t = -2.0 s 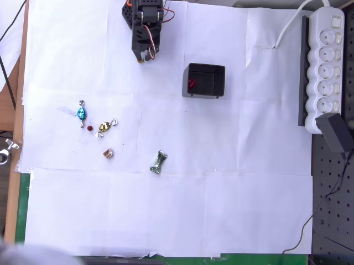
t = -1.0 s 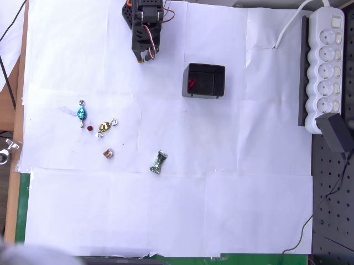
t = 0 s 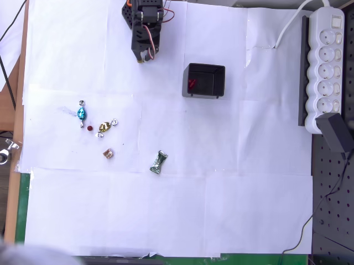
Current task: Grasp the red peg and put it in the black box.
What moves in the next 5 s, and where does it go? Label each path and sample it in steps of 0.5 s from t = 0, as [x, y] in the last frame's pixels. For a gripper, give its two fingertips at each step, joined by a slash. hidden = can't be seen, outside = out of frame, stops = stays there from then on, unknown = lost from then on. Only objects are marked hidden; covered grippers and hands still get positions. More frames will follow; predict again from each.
black robot gripper: [140, 62]/[144, 61] [131, 78]/[135, 78] [121, 95]/[126, 96] [102, 93]/[106, 95] [95, 94]/[100, 96] [95, 103]/[100, 105] [95, 112]/[101, 115] [93, 113]/[100, 117] [90, 115]/[98, 120] [90, 118]/[98, 123] [89, 119]/[98, 124]

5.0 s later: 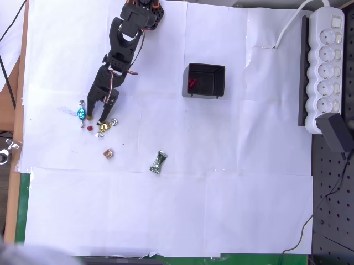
red peg: [90, 128] [90, 128] [90, 128] [90, 128] [90, 128] [90, 128] [88, 128] [86, 127] [82, 125] [84, 120] [87, 113]
blue wrapped candy: [82, 114] [82, 114] [81, 114] [80, 114] [79, 114] [79, 114] [79, 114] [79, 114] [75, 113] [74, 111] [73, 110]
black robot gripper: [89, 119]/[98, 124] [88, 120]/[97, 125] [87, 121]/[96, 126] [84, 124]/[93, 129] [83, 126]/[92, 131] [82, 126]/[92, 132] [82, 126]/[90, 131] [82, 126]/[88, 130] [78, 125]/[85, 129] [79, 120]/[86, 124] [83, 111]/[90, 115]

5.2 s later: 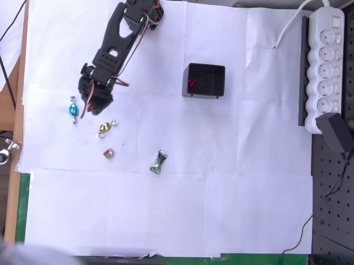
red peg: [89, 109] hidden [196, 87] [207, 76] [201, 83] stops
black robot gripper: [85, 107]/[92, 112] [135, 99]/[143, 99] [191, 89]/[200, 86] [202, 77]/[211, 75] [204, 75]/[238, 71] [194, 76]/[211, 73] [173, 81]/[183, 79] [154, 85]/[159, 84] [142, 84]/[147, 83] [139, 77]/[144, 76] [138, 62]/[142, 61]

